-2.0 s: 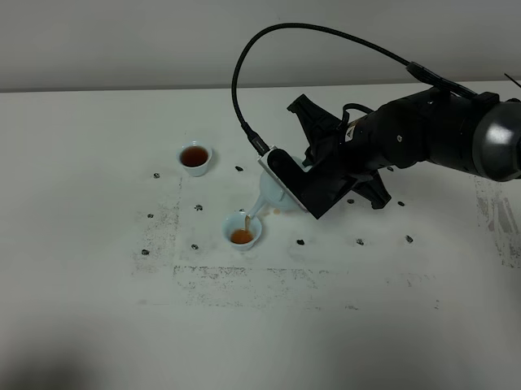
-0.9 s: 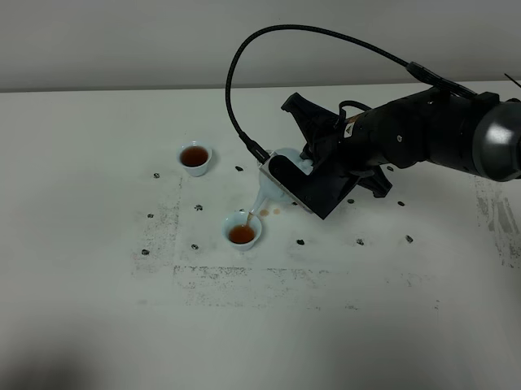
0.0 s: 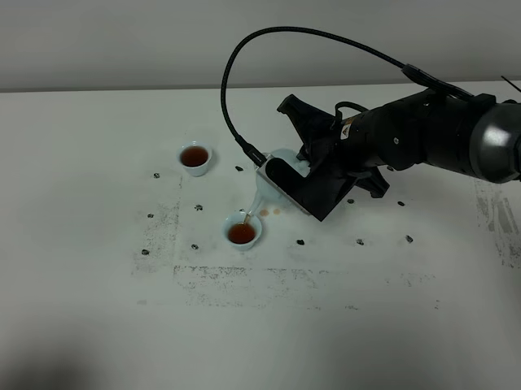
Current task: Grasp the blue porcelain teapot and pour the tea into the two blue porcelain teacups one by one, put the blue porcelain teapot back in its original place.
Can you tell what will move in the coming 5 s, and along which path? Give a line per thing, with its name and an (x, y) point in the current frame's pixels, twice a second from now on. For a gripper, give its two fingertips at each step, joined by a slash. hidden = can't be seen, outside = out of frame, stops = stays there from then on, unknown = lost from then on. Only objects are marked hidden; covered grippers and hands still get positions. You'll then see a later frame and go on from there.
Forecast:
pale blue porcelain teapot: (278, 178) (278, 178) (276, 180) (276, 178) (274, 177) (272, 173) (273, 159) (274, 142) (285, 148) (291, 177) (286, 185)
black robot gripper: (304, 171)/(297, 158) (304, 171)/(297, 158) (303, 172)/(296, 158) (303, 172)/(295, 158) (302, 170)/(293, 156) (299, 167)/(292, 153) (298, 161)/(296, 148) (296, 154)/(302, 143) (299, 168)/(310, 161) (303, 198)/(315, 192) (297, 206)/(310, 201)

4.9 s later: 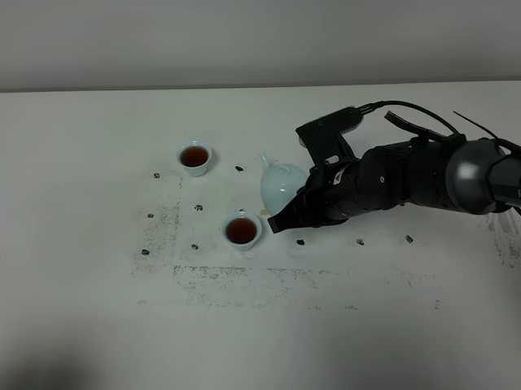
pale blue porcelain teapot: (285, 189) (291, 162) (296, 135) (292, 120) (283, 129) (285, 141) (293, 141) (296, 145) stops
black robot gripper: (296, 210)/(309, 205) (302, 184)/(315, 178) (308, 158)/(321, 152) (304, 142)/(317, 136) (296, 149)/(308, 144) (297, 161)/(308, 156) (304, 162)/(316, 156) (306, 166)/(317, 161) (307, 169)/(318, 163) (343, 165)/(363, 154) (380, 161)/(408, 145)

